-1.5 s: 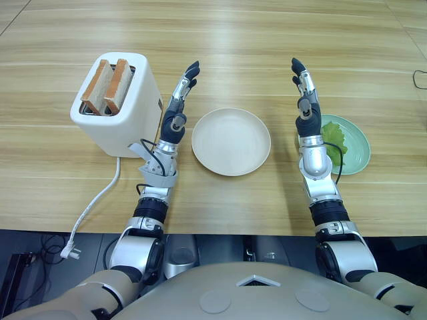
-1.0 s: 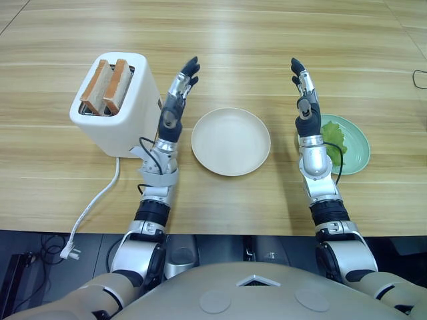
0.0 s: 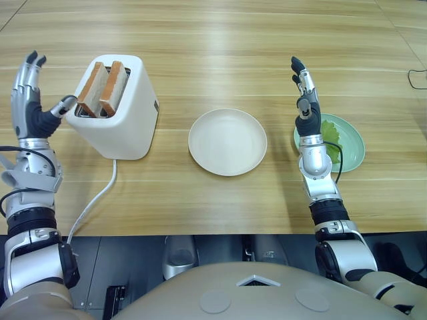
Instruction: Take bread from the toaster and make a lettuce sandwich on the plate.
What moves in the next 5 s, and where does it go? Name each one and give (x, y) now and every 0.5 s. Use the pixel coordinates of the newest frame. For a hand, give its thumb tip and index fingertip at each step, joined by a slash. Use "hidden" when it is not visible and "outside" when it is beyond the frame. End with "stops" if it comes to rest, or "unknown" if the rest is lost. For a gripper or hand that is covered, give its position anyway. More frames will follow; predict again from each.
slice of white bread: (100, 93) (100, 93) (100, 92) (99, 91) (85, 75) (60, 75) (63, 54) (86, 45) (187, 89) (225, 115) (228, 122)
mint green plate: (334, 145) (334, 145) (334, 145) (334, 145) (334, 145) (334, 145) (334, 145) (334, 145) (334, 145) (335, 145) (346, 143)
left robot hand: (73, 99)/(35, 53) (80, 100)/(51, 65) (86, 101)/(68, 77) (92, 102)/(85, 89) (70, 81)/(61, 69) (36, 63)/(19, 59) (19, 34)/(13, 31) (32, 20)/(34, 18) (163, 66)/(158, 63) (212, 98)/(206, 97) (199, 95)/(206, 101)
right robot hand: (302, 102)/(294, 58) (302, 103)/(294, 58) (303, 104)/(294, 59) (303, 105)/(294, 59) (302, 105)/(293, 60) (301, 105)/(292, 60) (324, 102)/(320, 59) (339, 105)/(343, 66) (325, 133)/(343, 107) (315, 149)/(338, 128) (324, 149)/(337, 134)

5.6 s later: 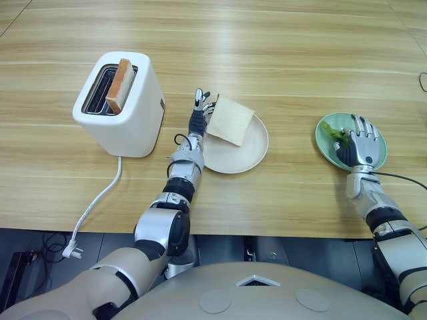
slice of white bread: (230, 120) (228, 123) (226, 134) (225, 136) (223, 135) stops
slice of white bread: (120, 93) (120, 93) (120, 93) (120, 93) hidden (117, 93) (117, 93) (118, 92) (117, 90) (115, 89) (104, 82)
green lettuce leaf: (338, 135) (333, 112) (271, 105) (234, 119) (226, 128) stops
left robot hand: (199, 90)/(209, 93) (197, 98)/(203, 89) (189, 106)/(195, 98) (153, 98)/(166, 69) (96, 90)/(103, 26) (80, 92)/(37, 13) (106, 103)/(66, 52) (121, 109)/(91, 71) (117, 103)/(95, 78) (109, 98)/(98, 86) (91, 83)/(80, 76)
right robot hand: (337, 144)/(345, 131) (332, 123)/(342, 109) (274, 115)/(279, 99) (238, 128)/(238, 110) (222, 142)/(224, 116) (219, 150)/(222, 112) (223, 149)/(226, 110) stops

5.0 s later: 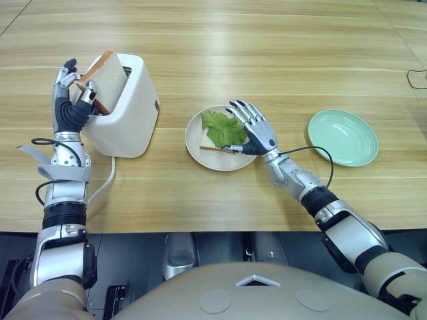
slice of white bread: (104, 82) (88, 70) (97, 62) (177, 78) (216, 103) (222, 117) (223, 124) (221, 127) (219, 129) (221, 129) (223, 129)
left robot hand: (91, 83)/(80, 76) (62, 62)/(50, 60) (60, 47)/(47, 49) (151, 58)/(140, 57) (200, 83)/(192, 80) (208, 97)/(201, 95) (207, 95)/(201, 91) (200, 80)/(195, 73) (189, 66)/(187, 52) (179, 78)/(184, 61) (197, 155)/(205, 152)
right robot hand: (223, 147)/(227, 108) (225, 146)/(230, 107) (235, 141)/(242, 102) (264, 128)/(277, 88) (269, 131)/(281, 86) (242, 153)/(244, 109) (228, 164)/(226, 123) (223, 168)/(221, 132) (220, 170)/(217, 138) (231, 159)/(228, 132) (243, 168)/(237, 156)

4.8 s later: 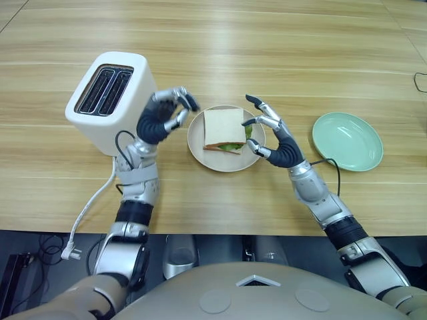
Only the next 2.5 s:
slice of white bread: (221, 134) (221, 134) (220, 119) (219, 107) stops
slice of white bread: (224, 128) (222, 129) (220, 114) (219, 103) stops
green lettuce leaf: (228, 131) (226, 132) (224, 117) (223, 105) stops
beige plate: (226, 138) (224, 139) (223, 124) (221, 111) stops
left robot hand: (186, 112)/(197, 109) (213, 219)/(218, 217) (210, 177)/(214, 172) (203, 136)/(204, 121) (165, 115)/(174, 76) (151, 124)/(167, 67)
right robot hand: (249, 141)/(243, 124) (234, 208)/(228, 204) (237, 174)/(234, 168) (241, 143)/(242, 137) (262, 117)/(268, 108) (307, 115)/(302, 64)

